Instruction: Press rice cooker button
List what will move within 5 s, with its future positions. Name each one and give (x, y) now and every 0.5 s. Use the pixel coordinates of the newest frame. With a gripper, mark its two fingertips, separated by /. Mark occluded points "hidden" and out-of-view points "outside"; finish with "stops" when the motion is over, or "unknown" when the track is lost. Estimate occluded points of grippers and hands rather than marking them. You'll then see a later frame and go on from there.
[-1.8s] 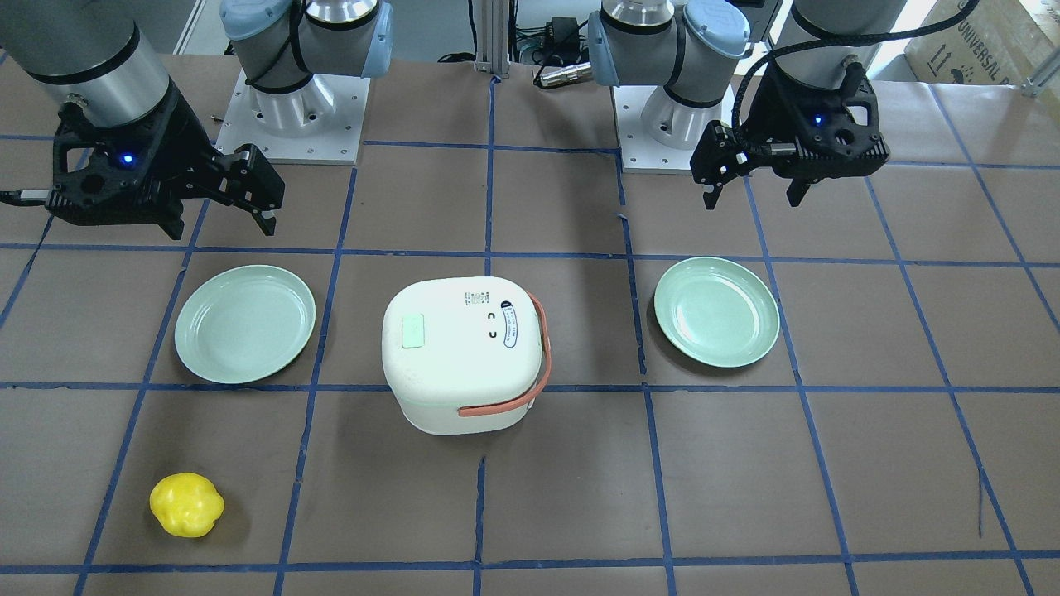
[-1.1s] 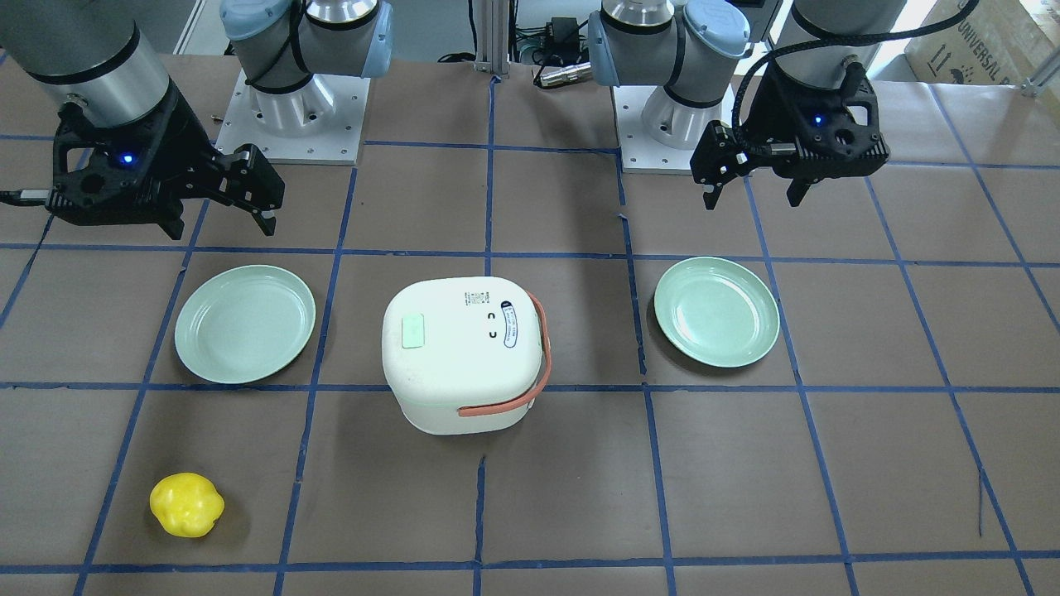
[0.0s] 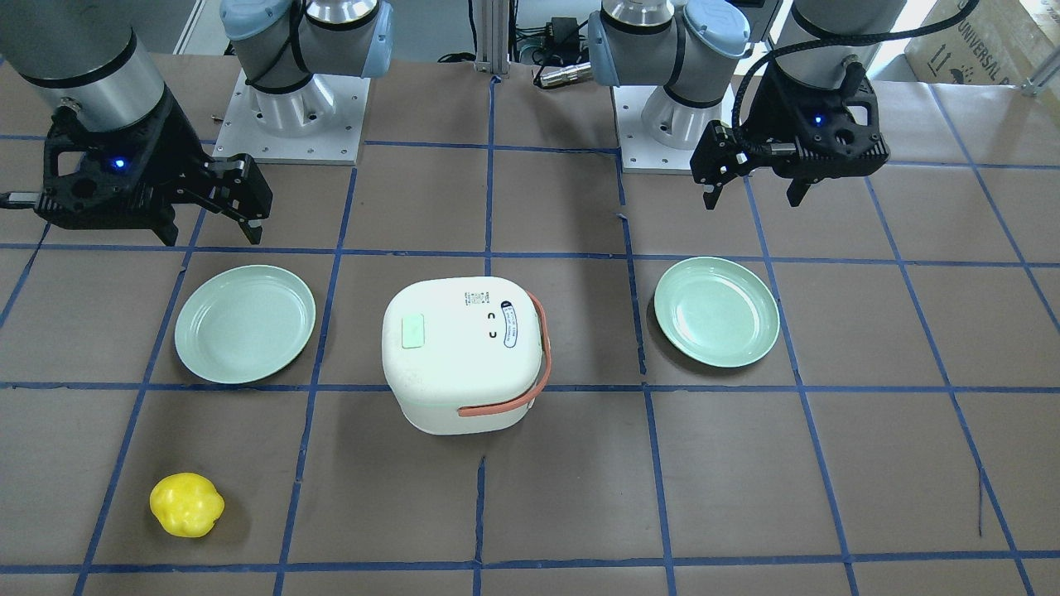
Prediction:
robot's right gripper: (256, 237)/(171, 240) (237, 248)/(194, 250) (212, 245)/(211, 245) (254, 239)/(253, 239) (301, 251)/(300, 251) (349, 282)/(349, 282) (386, 315)/(386, 315) (398, 329)/(397, 329) (411, 327)/(411, 328) (414, 331)/(414, 331) (406, 335)/(406, 335)

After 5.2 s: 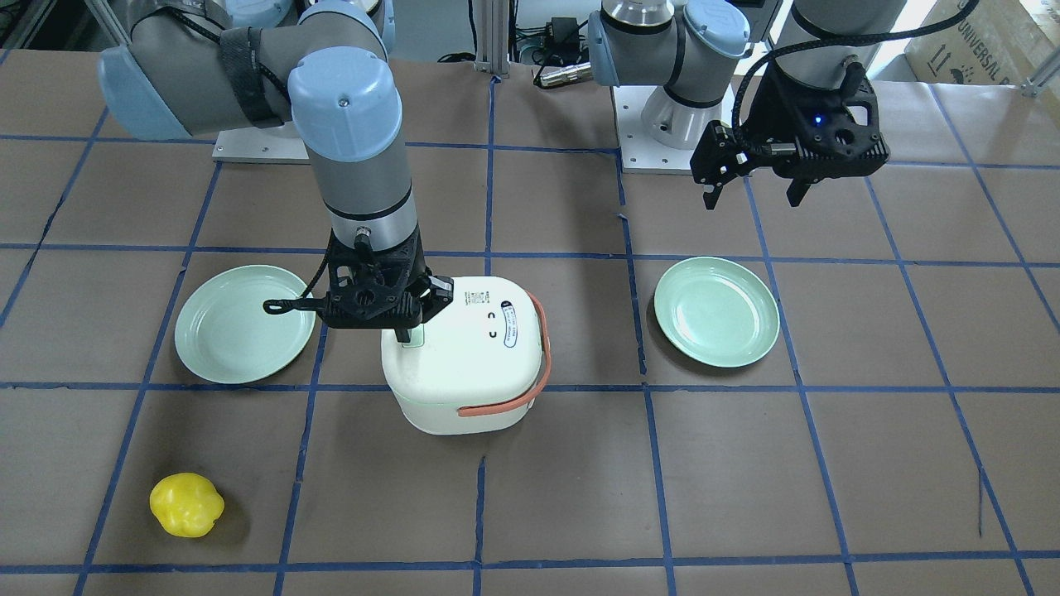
robot's right gripper: (405, 334)/(405, 334) (403, 324)/(403, 324) (401, 313)/(400, 313) (405, 302)/(380, 302) (422, 289)/(344, 288) (396, 279)/(313, 275) (344, 264)/(253, 264) (290, 248)/(196, 249) (267, 250)/(174, 250) (255, 248)/(164, 248) (262, 245)/(173, 245)

